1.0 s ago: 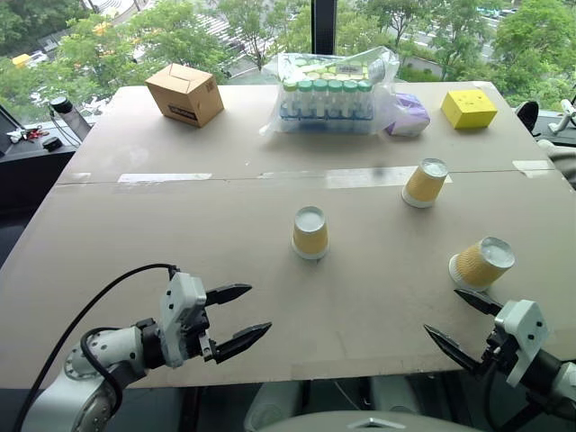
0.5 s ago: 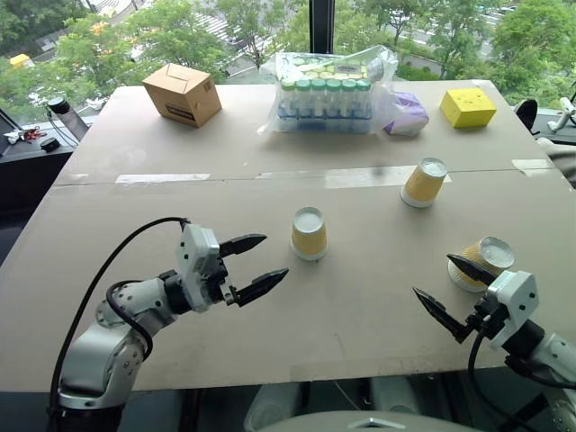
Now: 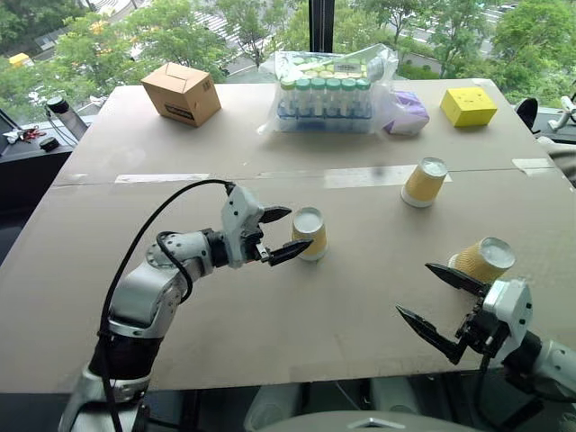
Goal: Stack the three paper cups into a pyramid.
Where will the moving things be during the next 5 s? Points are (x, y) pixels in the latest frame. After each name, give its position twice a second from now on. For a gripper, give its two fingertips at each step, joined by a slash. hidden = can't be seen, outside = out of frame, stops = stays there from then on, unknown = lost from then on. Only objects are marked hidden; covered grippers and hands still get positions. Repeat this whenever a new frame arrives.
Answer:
yellow paper cup: (481, 264) (483, 264) (483, 265) (483, 265) (483, 265) (492, 263) (421, 245) (364, 246) (353, 245) stops
left gripper: (292, 211)/(313, 239) (303, 214)/(320, 235) (309, 217)/(325, 243) (309, 225)/(322, 260) (281, 244)/(289, 284) (283, 250)/(284, 304) (265, 227)/(279, 267) (243, 238)/(262, 276) (232, 252)/(249, 294) (230, 264)/(246, 309) (229, 268)/(245, 315)
right gripper: (425, 264)/(395, 306) (432, 267)/(400, 309) (431, 263)/(397, 304) (444, 255)/(407, 292) (517, 235)/(468, 251) (511, 243)/(476, 252) (436, 226)/(406, 244) (372, 222)/(355, 252) (362, 222)/(343, 252) (361, 220)/(342, 249) (360, 216)/(342, 247)

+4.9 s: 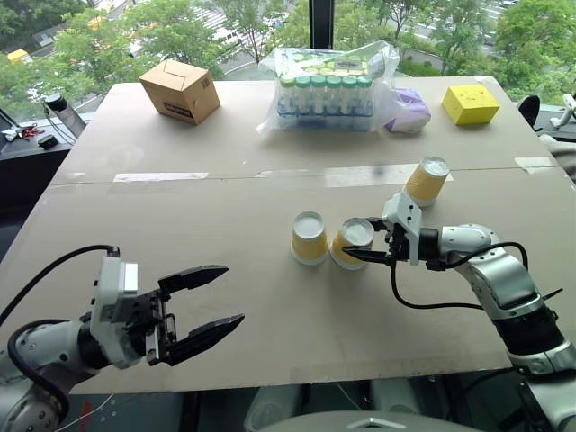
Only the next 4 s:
yellow paper cup: (426, 182) (427, 182) (423, 181) (430, 174) (424, 177) (415, 177) (404, 169) (350, 196) (333, 208)
left gripper: (229, 268)/(245, 315) (228, 269)/(243, 316) (233, 263)/(249, 309) (231, 236)/(250, 282) (232, 230)/(251, 277) (234, 232)/(253, 277) (235, 234)/(254, 278) (230, 239)/(250, 283) (227, 244)/(248, 287)
right gripper: (360, 220)/(341, 249) (361, 199)/(346, 238) (416, 159)/(388, 183) (440, 149)/(410, 164) (439, 147)/(407, 166) (432, 146)/(400, 166) (418, 150)/(391, 165) (362, 170)/(340, 201) (340, 182)/(322, 218)

